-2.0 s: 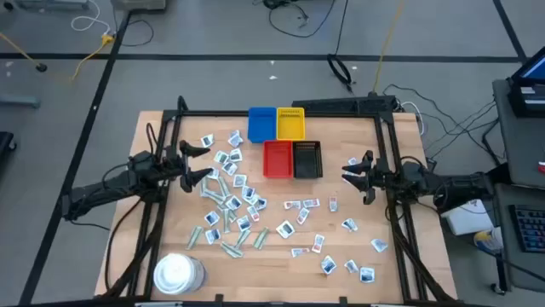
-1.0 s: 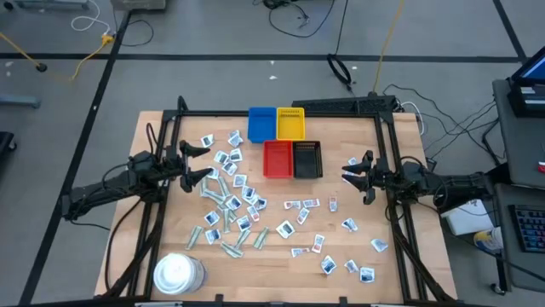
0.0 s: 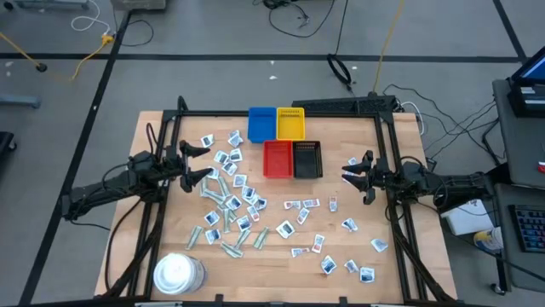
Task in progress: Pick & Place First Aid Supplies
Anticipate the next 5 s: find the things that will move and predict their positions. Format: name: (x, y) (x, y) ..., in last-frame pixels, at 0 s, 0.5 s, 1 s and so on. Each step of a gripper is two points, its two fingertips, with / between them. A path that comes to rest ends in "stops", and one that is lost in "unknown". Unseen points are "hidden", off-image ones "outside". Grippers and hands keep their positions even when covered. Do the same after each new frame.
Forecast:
robot's right gripper: (343, 175)/(343, 168) (343, 174)/(343, 167) (349, 154)/(352, 149) (344, 161)/(347, 157) (352, 179)/(357, 175) (360, 183)/(365, 179) (359, 172)/(364, 168) (363, 152)/(369, 148) (360, 144)/(365, 141) (354, 158)/(360, 155) (352, 161)/(357, 158)

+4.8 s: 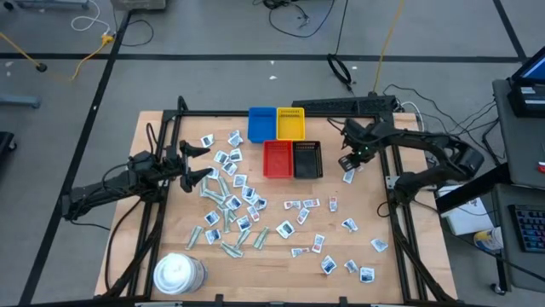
small white and red packet: (356, 164) (356, 164) (362, 160) (364, 154) (349, 143) (323, 127) (307, 115) (295, 125) hidden (290, 134) (290, 134)
robot's right gripper: (353, 160)/(358, 157) (353, 161)/(355, 160) (362, 158)/(362, 158) (367, 150)/(367, 150) (350, 139)/(350, 139) (321, 124)/(321, 124) (302, 113)/(302, 113) (292, 123)/(292, 123) (291, 128)/(291, 128) (289, 127)/(294, 124) (291, 125)/(299, 122)

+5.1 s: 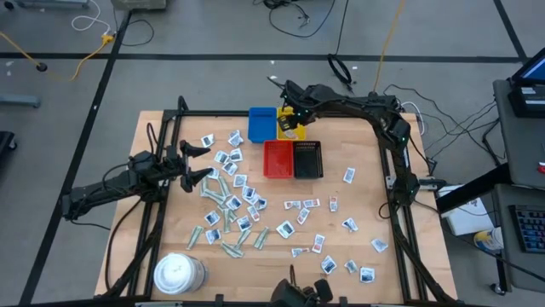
small white and red packet: (348, 175) (348, 175) (348, 175) (348, 175) (348, 175) (348, 175) (347, 175) (347, 175) (346, 164) (346, 153) (313, 132)
robot's right gripper: (292, 123)/(300, 121) (304, 127)/(313, 127) (320, 139)/(328, 140) (337, 158)/(346, 160) (344, 162)/(353, 165) (346, 168)/(354, 170) (343, 170)/(351, 173) (346, 172)/(346, 172) (344, 165)/(345, 165) (343, 152)/(343, 152) (312, 132)/(312, 132)

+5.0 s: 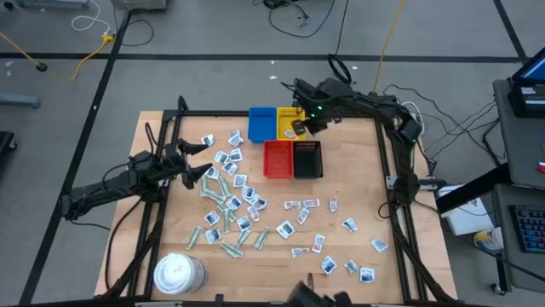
small white and red packet: (313, 132) (297, 128) (292, 128) stops
robot's right gripper: (312, 132)/(312, 132) (292, 122)/(292, 122) (290, 123)/(292, 123) (287, 124)/(294, 121) (296, 125)/(305, 124) (303, 150)/(312, 149) (322, 187)/(331, 187) (327, 199)/(336, 198) (330, 203)/(339, 202) (335, 201)/(337, 201) (332, 199)/(332, 199)

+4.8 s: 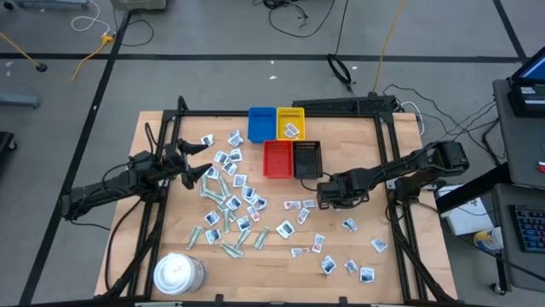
small white and red packet: (335, 205) (328, 189) (321, 174) (314, 159) hidden (292, 125) hidden hidden (292, 130) hidden (292, 130)
robot's right gripper: (335, 201)/(335, 201) (326, 195)/(326, 195) (324, 176)/(324, 176) (312, 155)/(312, 155) (298, 128)/(298, 128) (296, 130)/(296, 130) (292, 130)/(296, 126) (293, 128)/(296, 121) (296, 132)/(295, 125) (299, 164)/(298, 157) (310, 196)/(308, 188)

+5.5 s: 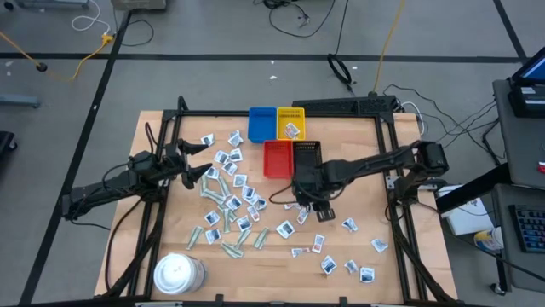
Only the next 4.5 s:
small white and red packet: (312, 203) (312, 203) (312, 203) (311, 202) (308, 195) (307, 176) (310, 145) (310, 124) (298, 121) (293, 122)
robot's right gripper: (313, 204)/(311, 196) (314, 204)/(312, 197) (312, 201)/(312, 201) (319, 200)/(319, 200) (316, 190)/(316, 190) (313, 177)/(313, 177) (313, 142)/(313, 142) (313, 127)/(313, 127) (298, 120)/(298, 120) (296, 125)/(296, 124)

